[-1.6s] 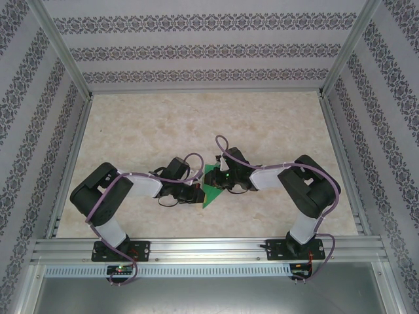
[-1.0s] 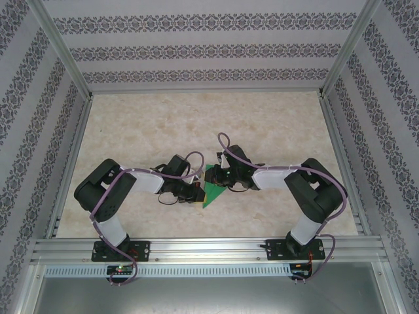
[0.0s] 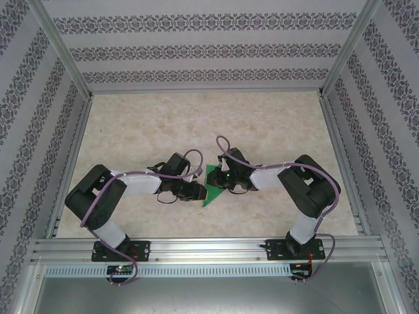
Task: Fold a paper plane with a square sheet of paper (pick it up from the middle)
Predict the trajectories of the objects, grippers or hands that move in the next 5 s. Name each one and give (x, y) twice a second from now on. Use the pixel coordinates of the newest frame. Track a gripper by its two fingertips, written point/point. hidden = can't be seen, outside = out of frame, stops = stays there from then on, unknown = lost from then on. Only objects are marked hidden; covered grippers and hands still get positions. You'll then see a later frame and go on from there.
robot's left gripper: (202, 199)/(207, 199) (206, 194)/(207, 193) (209, 200)/(211, 200) (211, 204)/(213, 203) (194, 185)/(198, 184) (200, 189)/(204, 188) (205, 192)/(208, 191) (206, 189)/(209, 187) (208, 195)/(212, 194) (213, 196)/(213, 196) (213, 195)/(213, 195)
robot's right gripper: (207, 182)/(208, 183) (207, 182)/(208, 183) (206, 182)/(208, 183) (206, 182)/(207, 182) (206, 181)/(208, 182) (206, 181)/(208, 182) (208, 181)/(211, 183) (209, 181)/(211, 182) (209, 181)/(211, 182) (209, 180)/(213, 182) (222, 180)/(225, 182)

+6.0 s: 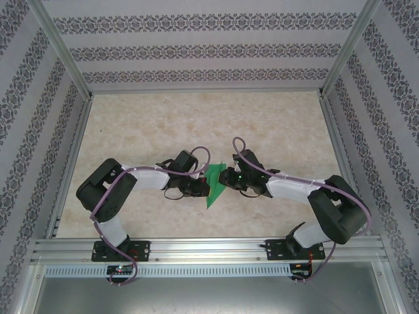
robot's left gripper: (209, 195)/(209, 195) (206, 191)/(211, 190) (201, 190)/(211, 192) (202, 193)/(210, 195) (205, 194)/(213, 196) (209, 195)/(210, 196) (205, 198)/(205, 198) stops
robot's right gripper: (219, 180)/(222, 181) (214, 180)/(218, 181) (213, 182)/(216, 183) (214, 182)/(217, 183) (213, 182)/(216, 183) (213, 181)/(216, 183) (213, 176)/(215, 177) (204, 180)/(206, 181) (202, 181)/(205, 182) (204, 180)/(206, 181) (200, 179)/(203, 181)

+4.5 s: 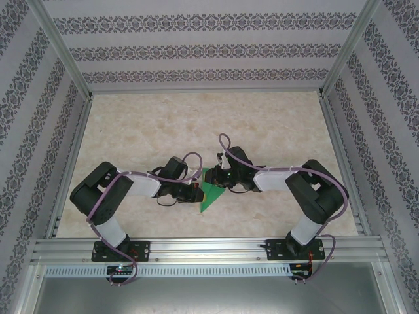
robot's left gripper: (205, 200)/(205, 200) (205, 200)/(205, 200) (205, 200)/(205, 200) (203, 200)/(207, 199) (201, 190)/(202, 190) (207, 197)/(209, 196) (209, 202)/(211, 201) (210, 209)/(212, 209) (210, 211)/(211, 211) (201, 215)/(202, 215) (189, 193)/(191, 192)

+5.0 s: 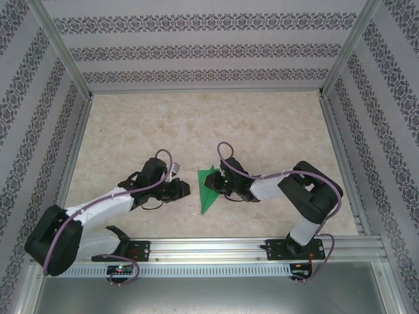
robot's left gripper: (189, 193)/(191, 192) (203, 191)/(204, 190) (204, 196)/(205, 196) (205, 198)/(205, 198) (205, 198)/(206, 198) (207, 198)/(207, 198) (207, 198)/(207, 198) (207, 198)/(208, 198) (208, 198)/(208, 198) (208, 198)/(208, 198) (207, 204)/(208, 204)
robot's right gripper: (205, 183)/(207, 185) (205, 182)/(207, 184) (204, 182)/(206, 183) (206, 181)/(208, 183) (210, 179)/(210, 179) (207, 179)/(207, 179) (211, 174)/(212, 175) (221, 165)/(222, 166) (224, 157)/(226, 158) (211, 181)/(212, 181) (209, 181)/(210, 182)

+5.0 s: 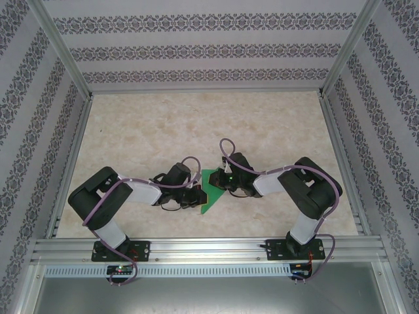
robot's left gripper: (207, 204)/(208, 203) (205, 211)/(206, 211) (192, 222)/(193, 222) (188, 195)/(190, 194) (203, 187)/(205, 186) (204, 189)/(206, 189) (204, 191)/(204, 191) (204, 191)/(204, 191) (208, 193)/(208, 193) stops
robot's right gripper: (209, 181)/(210, 182) (208, 180)/(209, 181) (207, 180)/(208, 181) (211, 173)/(216, 175) (222, 186)/(231, 190) (219, 185)/(226, 189) (218, 185)/(225, 189) (218, 185)/(225, 189) (218, 184)/(224, 188) (214, 181)/(220, 185) (213, 183)/(217, 185)

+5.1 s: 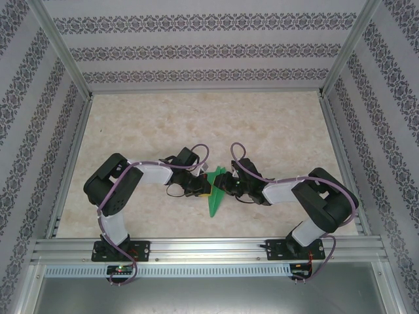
green folded paper: (215, 188) (215, 185) (210, 185) (205, 184) (201, 184) (198, 184) (198, 184) (201, 183) (203, 183) stops
robot's left gripper: (211, 194)/(211, 194) (209, 193)/(211, 193) (187, 170)/(192, 169) (150, 173)/(159, 169) (145, 179)/(155, 175) (164, 193)/(173, 189) (175, 195)/(185, 191) (184, 194)/(196, 189) (192, 191)/(199, 187) (200, 184)/(204, 182) (202, 182)/(203, 182)
robot's right gripper: (213, 183)/(217, 185) (215, 184)/(215, 185) (225, 159)/(226, 159) (214, 173)/(216, 173) (180, 183)/(196, 179) (202, 185)/(204, 185) (204, 186)/(206, 187) (207, 188)/(209, 189) stops

